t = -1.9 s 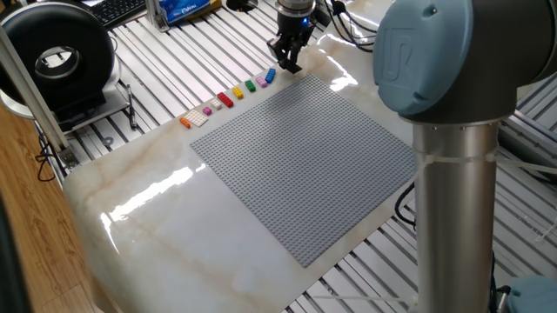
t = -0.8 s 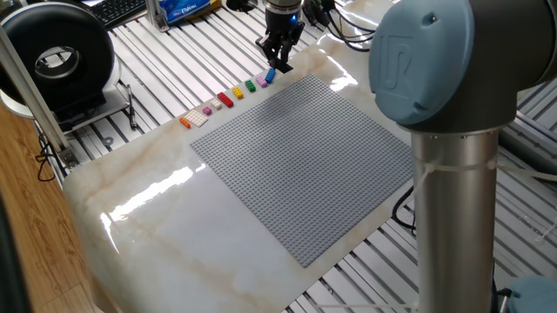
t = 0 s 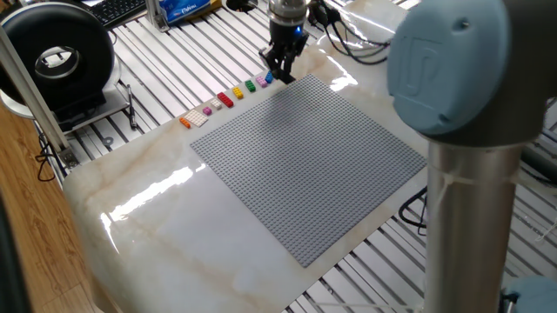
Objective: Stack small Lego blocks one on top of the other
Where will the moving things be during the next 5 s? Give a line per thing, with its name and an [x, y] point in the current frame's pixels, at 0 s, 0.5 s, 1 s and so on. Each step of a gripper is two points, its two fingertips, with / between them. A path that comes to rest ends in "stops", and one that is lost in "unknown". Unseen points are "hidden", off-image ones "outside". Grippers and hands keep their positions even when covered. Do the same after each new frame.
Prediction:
black Lego plate: [283, 76] [290, 93] [293, 100] stops
gripper: [280, 76]/[280, 76] [284, 89]/[285, 89] [289, 96]/[289, 96] [291, 100]/[291, 100] [292, 101]/[292, 101] [292, 101]/[293, 100] [292, 101]/[292, 101] [289, 104]/[291, 102] [286, 107]/[293, 103] [286, 106]/[295, 101] [285, 105]/[297, 97]

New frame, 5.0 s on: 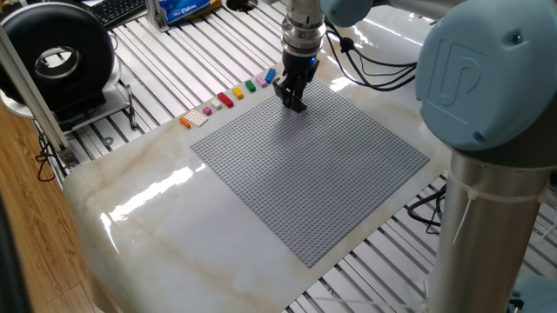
gripper: [285, 105]/[297, 97] [285, 105]/[298, 96] [285, 105]/[298, 96] [291, 100]/[296, 96] stops

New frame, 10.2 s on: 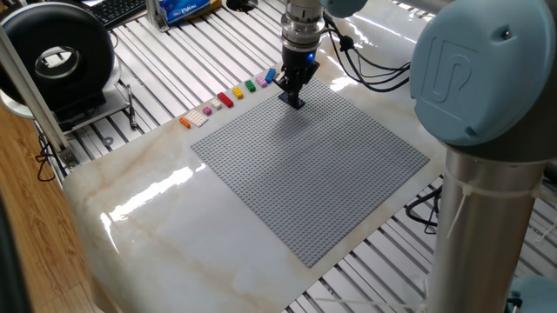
gripper: [291, 99]/[291, 99] [288, 91]/[289, 91] [283, 92]/[283, 92] [289, 90]/[289, 90] [291, 90]/[291, 90] [295, 90]/[295, 90] [295, 91]/[296, 91] [298, 89]/[298, 89] stops

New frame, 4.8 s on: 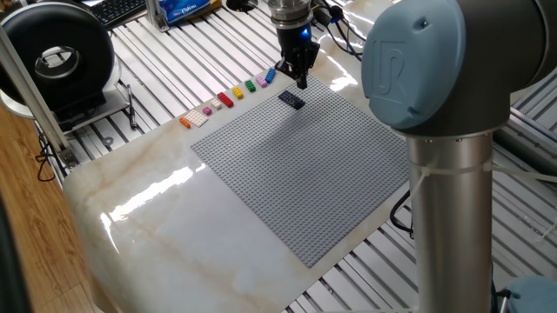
gripper: [301, 88]/[301, 87] [301, 87]/[302, 87] [302, 87]/[302, 87] [301, 87]/[302, 86] [297, 88]/[297, 88] [290, 91]/[290, 91] [284, 94]/[285, 93] [279, 94]/[279, 94] [276, 95]/[276, 94] stops

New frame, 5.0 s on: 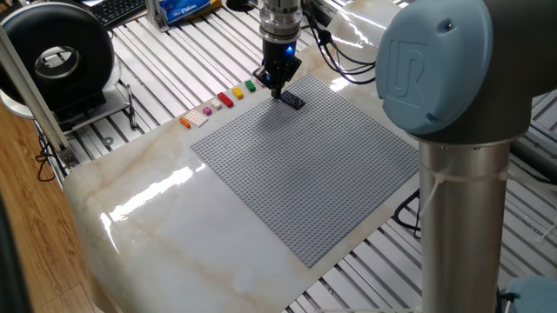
gripper: [275, 97]/[275, 97] [274, 98]/[275, 98] [275, 98]/[275, 98] [277, 98]/[277, 98] [279, 98]/[279, 98] [280, 97]/[280, 97] [289, 95]/[290, 94] stops

